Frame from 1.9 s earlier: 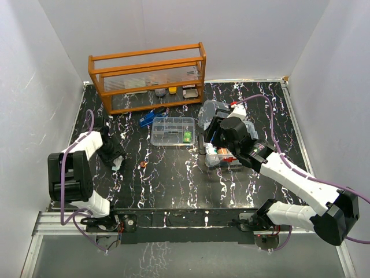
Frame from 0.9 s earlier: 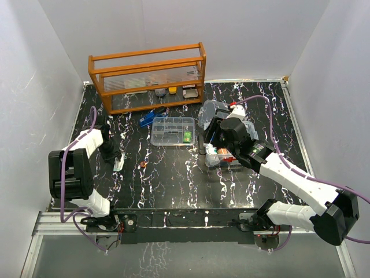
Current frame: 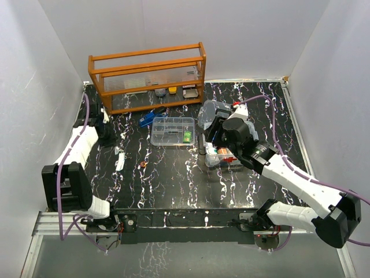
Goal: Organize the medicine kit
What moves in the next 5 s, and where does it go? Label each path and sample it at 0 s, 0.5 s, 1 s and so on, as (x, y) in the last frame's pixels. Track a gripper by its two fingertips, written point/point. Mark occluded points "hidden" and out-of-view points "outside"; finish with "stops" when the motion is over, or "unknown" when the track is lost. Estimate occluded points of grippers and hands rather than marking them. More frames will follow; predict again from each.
narrow white sachet: (115, 147) (152, 121) (168, 120) (171, 127) (169, 135) stops
robot's left gripper: (117, 144)/(117, 144) (153, 122)/(153, 122) (169, 121)/(169, 121) (173, 129)/(173, 129) (169, 134)/(169, 134) (171, 131)/(171, 133) (165, 123)/(167, 127) (132, 127)/(143, 130) (117, 153)/(127, 150) (117, 162)/(123, 160) (120, 161)/(123, 160)
robot's right gripper: (206, 131)/(215, 133) (212, 130)/(222, 132) (220, 129)/(229, 132) (221, 128)/(231, 132) (220, 129)/(229, 132) (218, 129)/(227, 132) (218, 129)/(227, 132) (218, 129)/(227, 132) (219, 128)/(228, 132) (225, 127)/(235, 131) (225, 129)/(235, 133)

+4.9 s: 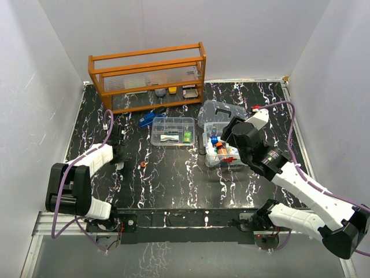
white and teal sachet: (120, 162) (124, 151) (135, 136) (164, 128) (168, 133) (168, 137) (167, 140) stops
robot's left gripper: (119, 161)/(123, 160) (121, 160)/(121, 160) (135, 137)/(135, 137) (162, 129)/(162, 129) (167, 132)/(167, 132) (168, 134)/(168, 134) (168, 137)/(168, 140) (163, 122)/(168, 129) (133, 125)/(152, 126) (134, 159)/(147, 156) (139, 164)/(147, 163)

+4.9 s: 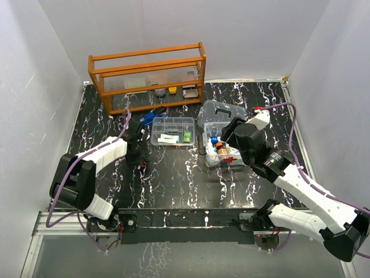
narrow white sachet: (169, 138) (169, 138) (169, 138) (169, 138) (169, 138) (169, 138) (169, 138) (169, 138) (169, 138) (167, 144) (164, 154)
white and teal sachet: (167, 141) (167, 141) (167, 141) (167, 141) (167, 141) (167, 141) (167, 141) (167, 141) (167, 141) (164, 147) (160, 157)
small round orange tin: (143, 164) (142, 165) (142, 165) (142, 165) (142, 165) hidden (158, 129) (158, 129) (158, 129) (157, 135) (155, 145)
clear divided tray: (173, 131) (173, 131) (173, 131) (173, 131) (173, 131) (173, 131) (173, 131) (172, 131) (172, 131) (170, 139) (167, 149)
robot's left gripper: (138, 164)/(147, 162) (140, 164)/(146, 163) (140, 165)/(146, 163) (140, 164)/(144, 164) (143, 154)/(147, 154) (155, 126)/(159, 126) (156, 128)/(161, 128) (154, 126)/(161, 125) (148, 138)/(154, 138) (150, 143)/(150, 143) (142, 157)/(144, 157)
robot's right gripper: (224, 129)/(234, 132) (224, 129)/(234, 132) (224, 129)/(234, 133) (224, 129)/(233, 133) (224, 129)/(233, 133) (224, 129)/(233, 133) (224, 129)/(234, 133) (224, 129)/(234, 133) (224, 129)/(234, 133) (220, 132)/(230, 135) (194, 137)/(202, 136)

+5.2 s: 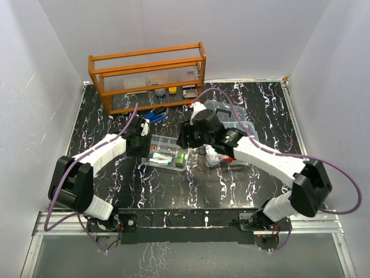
narrow white sachet: (162, 158) (162, 158) (162, 158) (161, 156) (160, 154) (159, 147) (167, 134) (187, 120) (212, 119) (227, 120) (227, 120)
white and teal sachet: (159, 161) (159, 161) (159, 161) (157, 159) (155, 157) (153, 149) (160, 135) (181, 122) (205, 120) (220, 119) (221, 120)
small round orange tin: (154, 148) (154, 148) (154, 148) (154, 146) (155, 143) (156, 136) (165, 122) (188, 107) (209, 107) hidden hidden
clear divided tray: (166, 152) (166, 152) (166, 152) (165, 152) (165, 152) (164, 146) (173, 134) (194, 123) (220, 124) (234, 125) (235, 126)
robot's left gripper: (139, 155)/(147, 156) (121, 140)/(131, 137) (119, 143)/(128, 139) (119, 143)/(128, 139) (119, 143)/(128, 139) (117, 144)/(127, 140) (122, 138)/(133, 134) (134, 133)/(146, 130) (177, 138)/(188, 133) (202, 140)/(208, 136) (205, 140)/(206, 139)
robot's right gripper: (178, 142)/(185, 139) (162, 151)/(168, 146) (164, 154)/(169, 149) (166, 154)/(168, 152) (166, 153)/(167, 152) (165, 150)/(167, 148) (168, 137)/(170, 136) (194, 125)/(196, 123) (225, 124)/(227, 123) (236, 126)/(239, 126) (236, 128)/(239, 128)

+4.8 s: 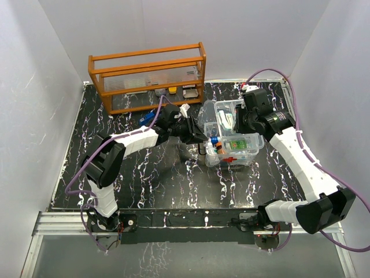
narrow white sachet: (230, 120) (223, 121) (217, 121) (214, 121) (214, 119) (213, 120) (205, 128) (195, 134) (187, 136) (182, 142) (180, 146)
white and teal sachet: (223, 119) (217, 120) (211, 121) (209, 121) (209, 119) (208, 120) (199, 129) (190, 137) (184, 139) (178, 145) (176, 150)
small round orange tin: hidden hidden (220, 110) (220, 109) (220, 108) (218, 109) (207, 115) (192, 121) (181, 124) (174, 132) (172, 137)
clear divided tray: (237, 126) (232, 126) (226, 125) (223, 124) (223, 123) (222, 123) (214, 128) (203, 131) (194, 131) (187, 136) (185, 141)
clear first aid box with red cross: (230, 145) (223, 145) (216, 144) (213, 144) (213, 144) (211, 145) (198, 149) (187, 151) stops
robot's left gripper: (205, 140)/(207, 139) (200, 140)/(201, 139) (172, 137)/(172, 137) (173, 142)/(178, 138) (187, 147)/(192, 143) (190, 145)/(192, 143) (173, 148)/(175, 147) (161, 149)/(164, 148) (137, 131)/(145, 126) (135, 134)/(144, 128) (137, 136)/(145, 130)
robot's right gripper: (237, 128)/(239, 127) (234, 128)/(237, 128) (227, 127)/(229, 127) (222, 126)/(224, 125) (222, 124)/(224, 124) (221, 125)/(224, 124) (215, 130)/(217, 129) (202, 133)/(203, 132) (195, 131)/(196, 129) (187, 140)/(188, 138) (186, 142)/(187, 140)

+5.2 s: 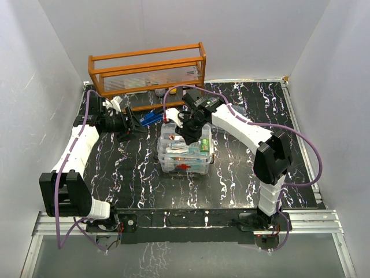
white and teal sachet: (176, 151) (176, 151) (177, 153) (177, 156) (177, 155) (177, 155) (177, 156) (177, 156) (177, 156) (175, 156) (171, 156)
clear divided tray: (185, 141) (185, 142) (185, 143) (185, 146) (185, 145) (185, 145) (185, 145) (185, 145) (185, 145) (183, 146) (180, 147)
robot's left gripper: (137, 137)/(146, 131) (138, 137)/(146, 131) (138, 138)/(146, 132) (138, 138)/(146, 132) (138, 138)/(146, 132) (138, 138)/(147, 132) (138, 139)/(147, 132) (132, 138)/(145, 131) (117, 134)/(133, 127) (137, 138)/(148, 133) (138, 138)/(149, 133)
robot's right gripper: (186, 142)/(186, 140) (186, 143)/(186, 141) (186, 144)/(186, 142) (186, 148)/(187, 146) (186, 146)/(187, 144) (186, 147)/(187, 145) (186, 148)/(187, 143) (188, 136)/(193, 124) (216, 126)/(234, 126) (202, 136)/(217, 141) (196, 142)/(208, 148)

